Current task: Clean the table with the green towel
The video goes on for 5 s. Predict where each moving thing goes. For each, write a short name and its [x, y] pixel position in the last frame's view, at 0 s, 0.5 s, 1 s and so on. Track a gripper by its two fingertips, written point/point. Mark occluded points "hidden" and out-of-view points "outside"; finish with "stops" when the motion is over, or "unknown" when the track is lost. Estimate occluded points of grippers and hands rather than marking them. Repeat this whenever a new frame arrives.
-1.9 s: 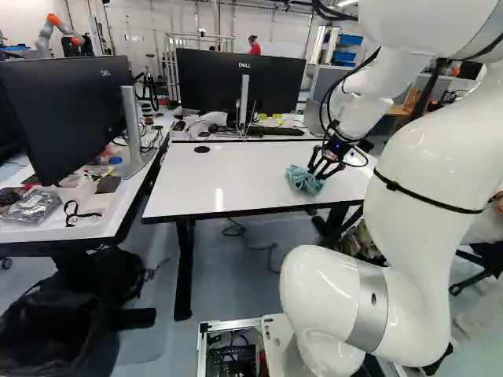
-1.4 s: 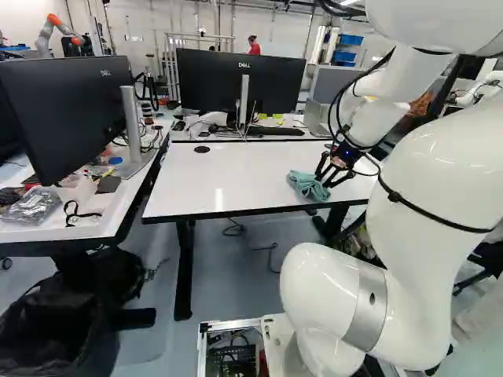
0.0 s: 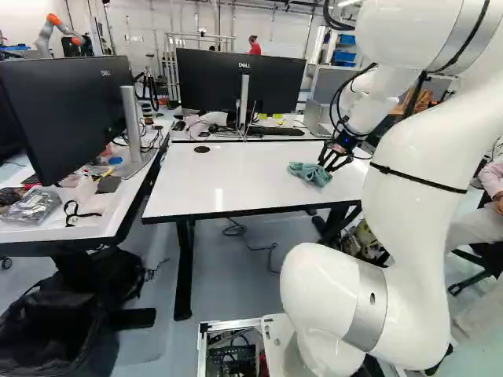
green towel: [310, 174] [304, 172] [298, 170] [298, 175] [302, 182] [312, 186] [316, 186] [312, 180] [302, 172] [290, 172] [282, 172]
robot's right gripper: [315, 175]/[318, 178] [307, 170]/[309, 172] [298, 172]/[301, 174] [299, 179]/[302, 181] [305, 186]/[307, 189] [317, 191]/[320, 194] [325, 191]/[328, 194] [317, 179]/[319, 182] [305, 170]/[307, 173] [292, 171]/[295, 173] [278, 171]/[282, 173]

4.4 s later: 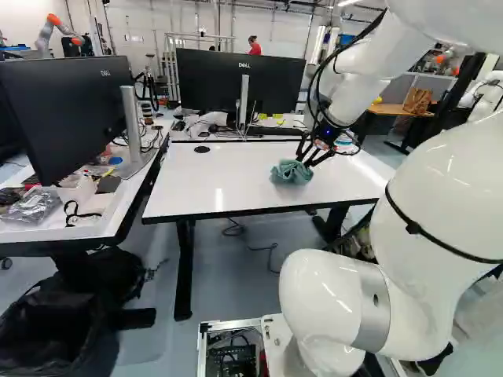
green towel: [292, 172] [284, 172] [276, 172] [279, 169] [292, 164] [305, 163] [314, 164] [318, 167] [316, 173] [314, 178] [313, 180]
robot's right gripper: [294, 171]/[297, 173] [281, 171]/[284, 173] [275, 170]/[278, 172] [280, 166]/[283, 168] [294, 160]/[298, 162] [308, 160]/[311, 162] [320, 159]/[323, 162] [320, 163]/[323, 166] [317, 171]/[320, 174] [315, 179]/[318, 182] [314, 181]/[317, 184]

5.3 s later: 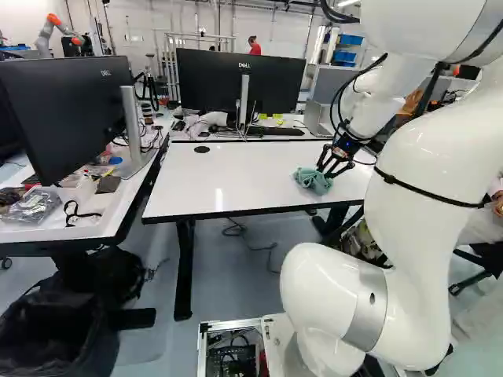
green towel: [313, 181] [313, 181] [312, 181] [313, 183] [317, 187] [323, 187] [327, 182] [324, 176] [319, 171] [313, 172] [309, 175]
robot's right gripper: [313, 182]/[316, 184] [313, 182]/[315, 185] [312, 185]/[315, 187] [312, 187]/[314, 189] [317, 194]/[320, 197] [329, 193]/[332, 196] [331, 187]/[333, 189] [327, 179]/[330, 182] [319, 174]/[321, 176] [308, 174]/[311, 176] [306, 179]/[308, 181]

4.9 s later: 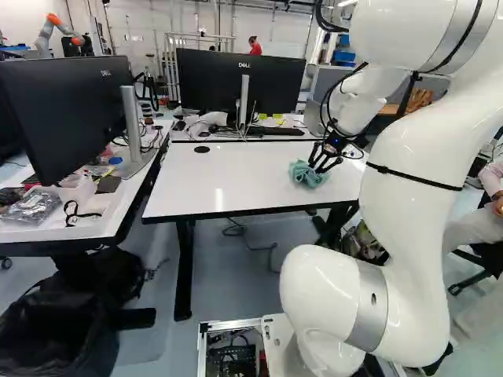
green towel: [309, 174] [310, 179] [320, 182] [328, 181] [327, 176] [320, 172] [314, 173] [313, 177] [316, 181] [317, 177] [319, 175]
robot's right gripper: [305, 177]/[308, 180] [311, 184]/[314, 187] [324, 188]/[327, 191] [334, 186]/[337, 189] [331, 179]/[334, 182] [320, 174]/[323, 177] [311, 176]/[313, 178] [313, 182]/[315, 184] [317, 186]/[319, 189] [319, 180]/[322, 182] [322, 176]/[324, 178]

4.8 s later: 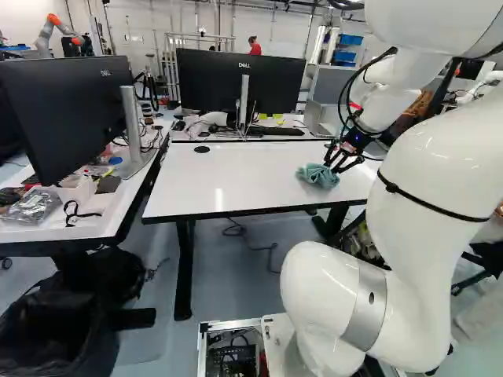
green towel: [317, 175] [321, 175] [327, 170] [334, 164] [336, 154] [333, 145] [321, 139] [314, 134] [303, 128] [294, 125] [284, 123]
robot's right gripper: [320, 176]/[323, 179] [325, 174]/[328, 176] [332, 168]/[335, 171] [339, 160]/[342, 162] [341, 150]/[343, 152] [339, 140]/[341, 141] [327, 134]/[330, 134] [317, 127]/[320, 127] [308, 119]/[311, 119] [296, 117]/[299, 117] [287, 116]/[290, 116]

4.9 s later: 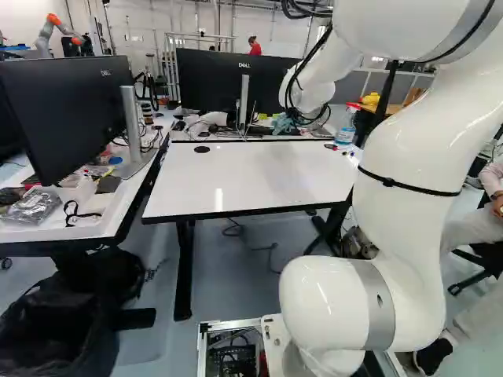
green towel: [286, 123] [276, 123] [266, 122] [256, 122] [245, 121] [234, 121] [229, 122] [231, 142] [232, 156] stops
robot's right gripper: [289, 116]/[292, 116] [281, 115]/[284, 116] [272, 115]/[274, 115] [261, 114]/[264, 115] [250, 114]/[253, 115] [239, 114]/[242, 114] [233, 114]/[236, 114] [228, 113]/[241, 115] [221, 111]/[249, 115] [223, 112]/[252, 116] [234, 113]/[263, 118]

